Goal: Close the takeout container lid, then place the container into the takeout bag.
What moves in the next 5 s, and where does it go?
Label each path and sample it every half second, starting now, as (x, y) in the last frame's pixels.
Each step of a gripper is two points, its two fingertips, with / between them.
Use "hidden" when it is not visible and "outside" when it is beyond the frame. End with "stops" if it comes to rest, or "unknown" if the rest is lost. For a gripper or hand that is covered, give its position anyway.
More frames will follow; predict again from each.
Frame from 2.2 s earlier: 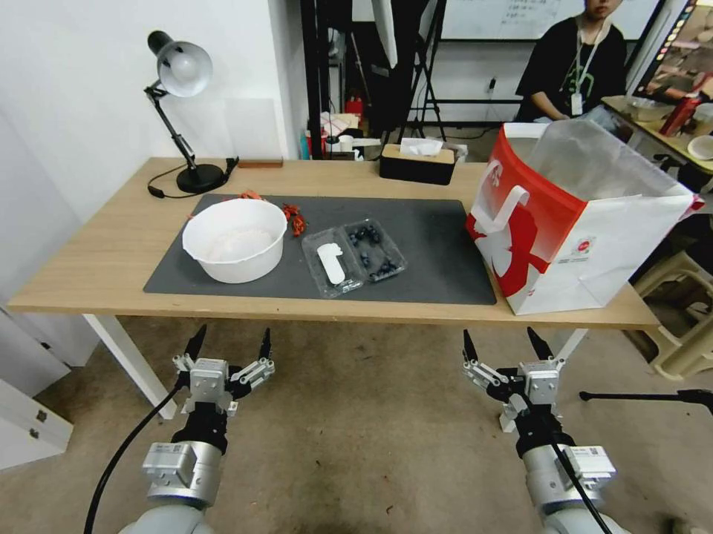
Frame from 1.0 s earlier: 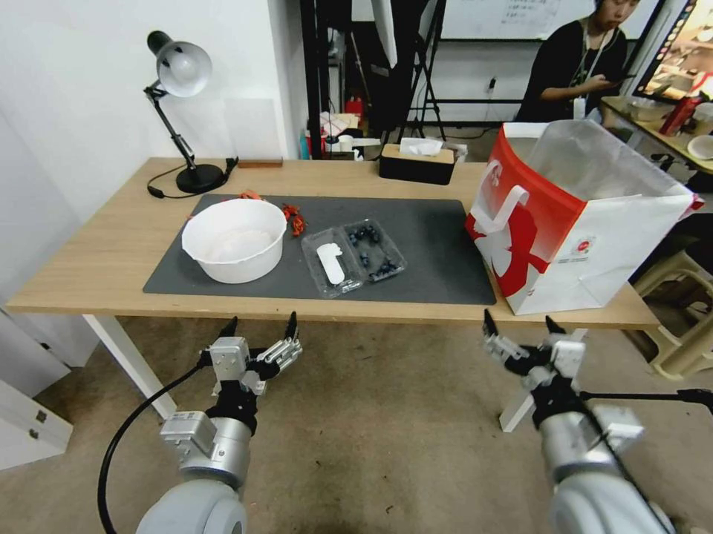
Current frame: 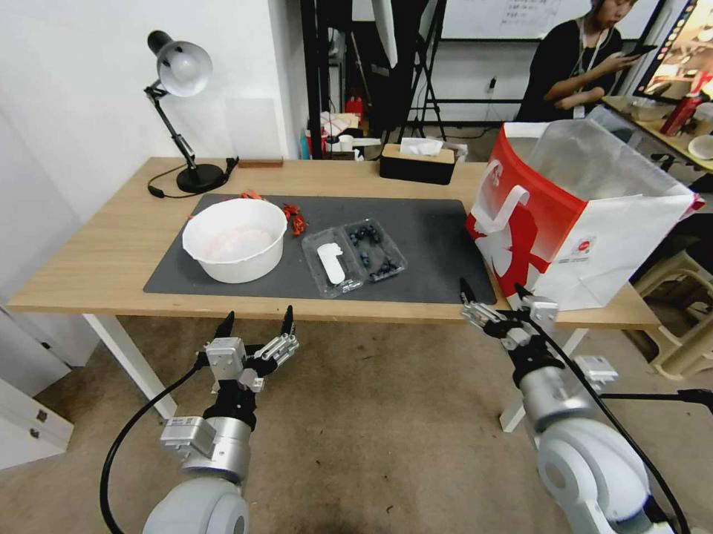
clear plastic takeout container: (354, 257) (354, 257) (354, 257) (354, 257) (354, 257) (355, 257) (355, 256) (356, 256) (361, 252) stops
robot's left gripper: (235, 314)/(290, 308) (225, 317)/(280, 309) stops
robot's right gripper: (510, 284)/(459, 280) (458, 260)/(414, 256) (439, 257)/(397, 253) (437, 258)/(395, 256) (441, 259)/(398, 259) (443, 263)/(401, 262) (445, 269)/(402, 267) (443, 270)/(401, 268) (440, 274)/(397, 271) (441, 256)/(397, 252) (469, 250)/(417, 256)

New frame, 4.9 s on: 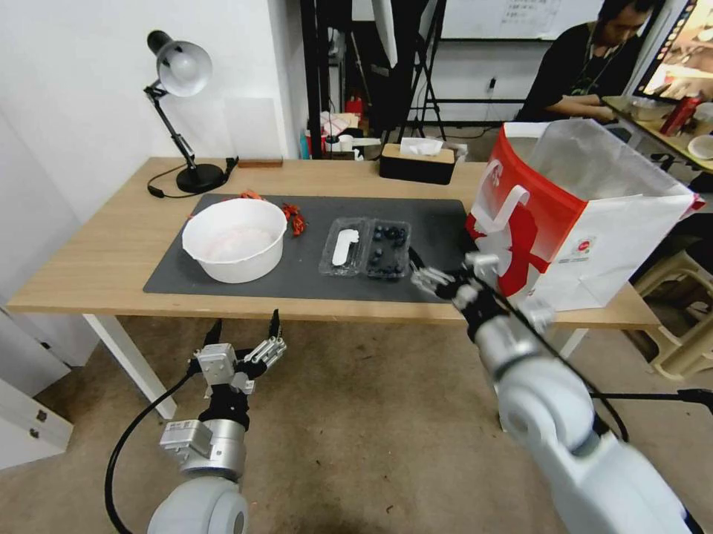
clear plastic takeout container: (365, 248) (365, 248) (365, 248) (365, 248) (365, 248) (365, 248) (365, 248) (368, 247) (373, 245) (379, 242) (383, 242)
robot's left gripper: (223, 321)/(277, 312) (222, 321)/(276, 313) (226, 320)/(279, 314) (277, 290)/(313, 278) (336, 288)/(353, 255) (355, 285)/(370, 248) (355, 281)/(369, 244) (347, 274)/(362, 238) (342, 256)/(365, 228) (351, 236)/(380, 216) (370, 238)/(396, 212)
robot's right gripper: (458, 244)/(409, 248) (499, 305)/(436, 314) (505, 322)/(443, 328) (506, 323)/(446, 327) (515, 325)/(455, 327) (524, 324)/(464, 324) (533, 321)/(472, 320) stops

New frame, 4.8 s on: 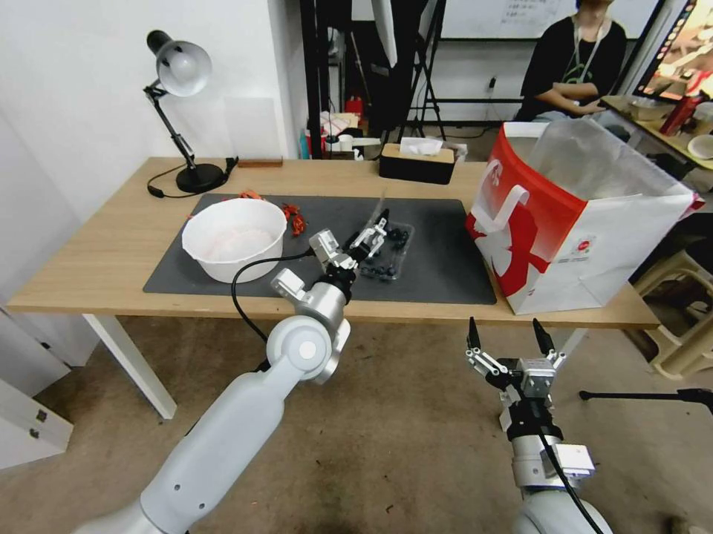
robot's left gripper: (361, 233)/(389, 212) (382, 245)/(400, 216) (388, 250)/(395, 239) (396, 252)/(396, 252) (395, 255)/(395, 255) (392, 255)/(392, 255) (390, 256)/(390, 256) (390, 256)/(390, 255) (389, 255)/(389, 255) (380, 247)/(380, 247) (334, 242)/(348, 241)
robot's right gripper: (533, 320)/(472, 319) (533, 320)/(472, 319) (533, 311)/(474, 308) (528, 292)/(477, 281) (483, 268)/(448, 248) (441, 261)/(412, 239) (423, 259)/(395, 237) (409, 258)/(386, 239) (397, 256)/(389, 249) (393, 252)/(393, 252) (393, 251)/(393, 250)

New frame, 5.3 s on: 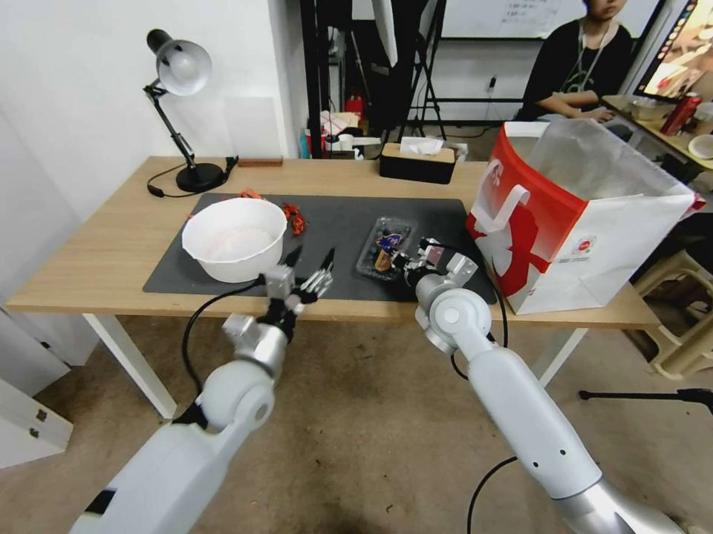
clear plastic takeout container: (388, 249) (388, 248) (389, 247) (389, 233) (424, 200) (509, 168) (594, 137) hidden hidden hidden hidden
robot's left gripper: (301, 251)/(332, 254) (262, 275)/(309, 281) (228, 298)/(278, 300) (221, 313)/(271, 313) (216, 313)/(266, 313) (220, 312)/(270, 313) (222, 311)/(272, 312) (221, 311)/(272, 312) stops
robot's right gripper: (393, 250)/(393, 250) (396, 250)/(396, 250) (396, 248)/(396, 248) (396, 242)/(395, 242) (421, 166)/(421, 166) (572, 89)/(571, 89) (608, 146)/(603, 142) (621, 124)/(599, 99) (540, 139)/(496, 137) (528, 231)/(469, 245) (523, 304)/(466, 311)

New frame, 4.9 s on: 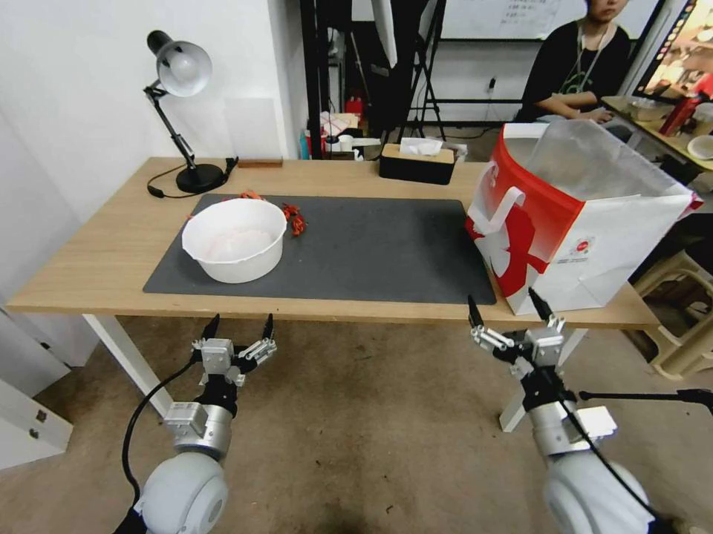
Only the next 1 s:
robot's right gripper: (528, 291)/(470, 299) (510, 320)/(455, 324) (510, 320)/(455, 324)

